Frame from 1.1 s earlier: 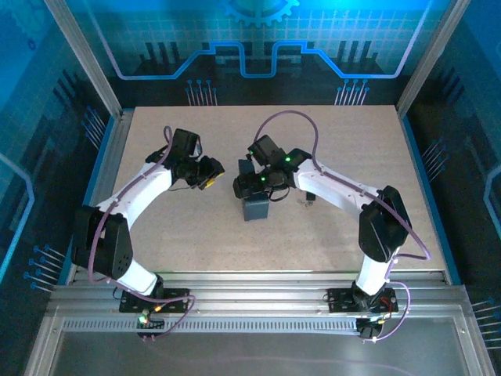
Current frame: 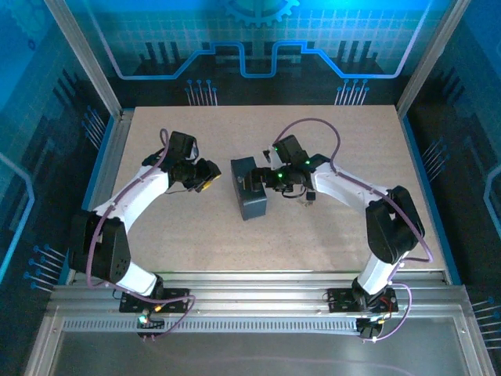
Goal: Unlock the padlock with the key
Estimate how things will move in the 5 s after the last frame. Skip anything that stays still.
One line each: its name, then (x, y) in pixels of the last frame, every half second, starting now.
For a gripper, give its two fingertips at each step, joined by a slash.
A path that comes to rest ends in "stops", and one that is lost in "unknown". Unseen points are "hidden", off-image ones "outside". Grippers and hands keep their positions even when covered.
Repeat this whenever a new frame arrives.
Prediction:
blue box with painted lid: (249, 188) (247, 187) (247, 186) (247, 186) (247, 186) (240, 177) (240, 176) (229, 175) (218, 175) (208, 168) (209, 167)
robot's left gripper: (210, 182)/(218, 176) (210, 183)/(218, 176) (209, 183)/(217, 177) (209, 183)/(217, 177) (209, 183)/(216, 177) (211, 185)/(219, 179) (215, 178)/(225, 171) (213, 179)/(222, 173) (204, 173)/(213, 167) (183, 173)/(194, 164) (158, 181)/(185, 173)
robot's right gripper: (247, 185)/(270, 187) (232, 184)/(257, 178) (233, 184)/(259, 176) (236, 186)/(261, 177) (240, 192)/(259, 186) (242, 180)/(254, 188) (243, 182)/(257, 192) (242, 184)/(261, 190) (215, 187)/(235, 191) (214, 186)/(233, 187) (291, 169)/(316, 165)

